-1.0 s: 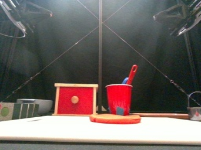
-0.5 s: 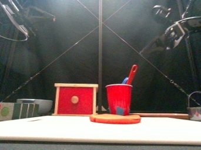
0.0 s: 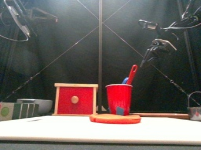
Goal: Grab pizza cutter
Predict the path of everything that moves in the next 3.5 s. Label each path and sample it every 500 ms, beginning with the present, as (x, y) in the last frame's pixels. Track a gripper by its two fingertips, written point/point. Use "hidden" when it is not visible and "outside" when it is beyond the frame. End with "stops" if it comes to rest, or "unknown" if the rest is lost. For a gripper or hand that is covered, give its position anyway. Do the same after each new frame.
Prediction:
left gripper: (36, 36)/(57, 20) (37, 35)/(57, 20) (37, 36)/(58, 20) (37, 37)/(58, 22) (38, 39)/(59, 24) (37, 40)/(58, 27) (37, 41)/(59, 28) (37, 41)/(59, 29)
right gripper: (140, 67)/(142, 66) (137, 63)/(139, 63) (136, 71)/(139, 71) (131, 75)/(137, 75) (128, 75)/(138, 75) (124, 76)/(135, 76) (123, 77)/(134, 77) (124, 77)/(130, 78)

